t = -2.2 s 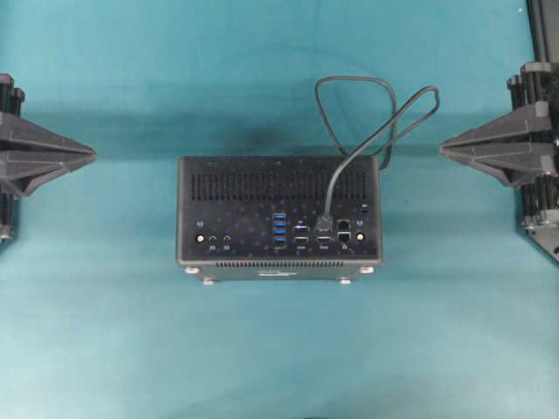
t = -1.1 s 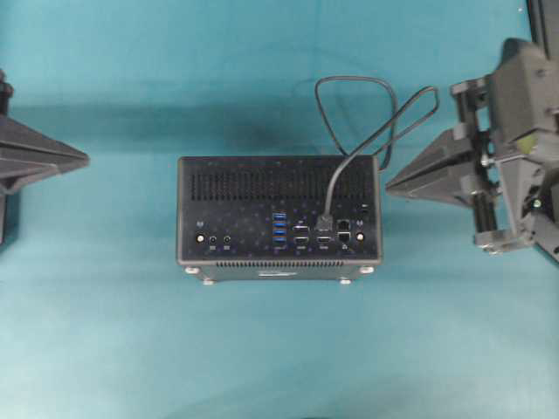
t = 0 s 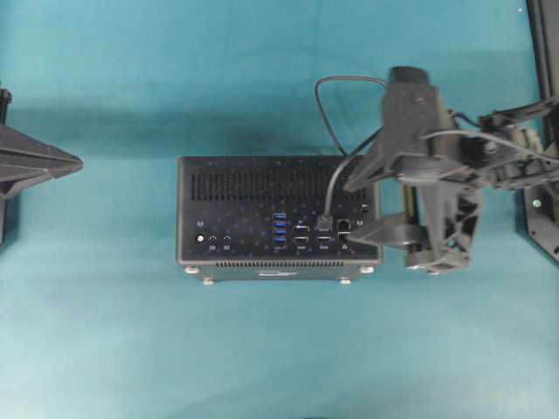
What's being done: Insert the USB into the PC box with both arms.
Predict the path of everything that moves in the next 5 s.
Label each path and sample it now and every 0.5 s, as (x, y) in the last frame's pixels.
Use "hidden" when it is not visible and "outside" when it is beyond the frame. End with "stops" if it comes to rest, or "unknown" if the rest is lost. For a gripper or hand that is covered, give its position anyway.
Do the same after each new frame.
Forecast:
black USB cable plug: (324, 223) (324, 222) (324, 221) (324, 219) (323, 213) (313, 207) (297, 200) (280, 194) (278, 196) (276, 198) (277, 202)
robot's right gripper: (362, 208) (346, 210) (338, 208) (333, 213) (340, 214) (329, 193) (301, 193) (291, 191) (290, 192) (286, 195) (292, 202)

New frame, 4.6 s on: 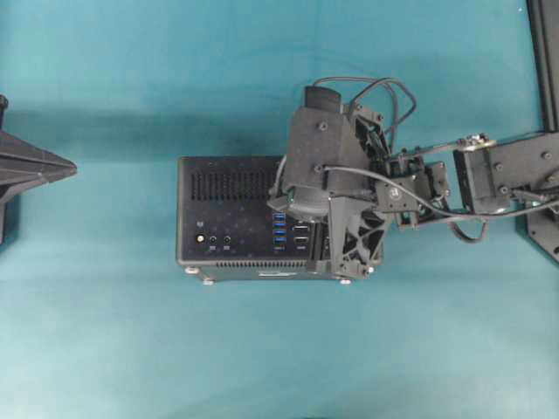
black USB cable plug: (276, 198) (277, 203) (279, 209) stops
robot's right gripper: (287, 195) (293, 204) (295, 207) (293, 211) (292, 204) (294, 212) (293, 207) (296, 214) (294, 209) stops

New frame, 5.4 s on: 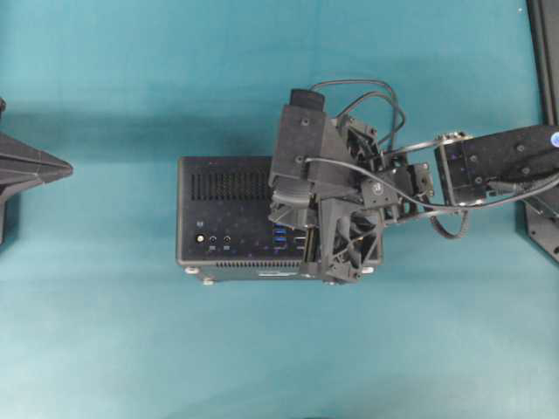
robot's right gripper: (291, 210) (291, 211) (288, 210) (300, 205) (321, 207) (332, 206) (367, 200) (400, 195) (434, 188) (457, 180) (479, 176)

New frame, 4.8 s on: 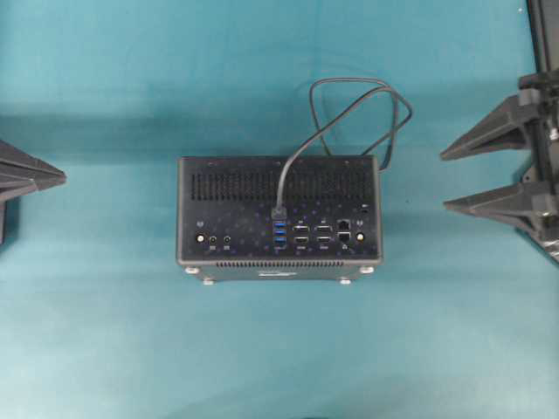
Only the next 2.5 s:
robot's right gripper: (470, 178) (489, 173) (493, 174) stops

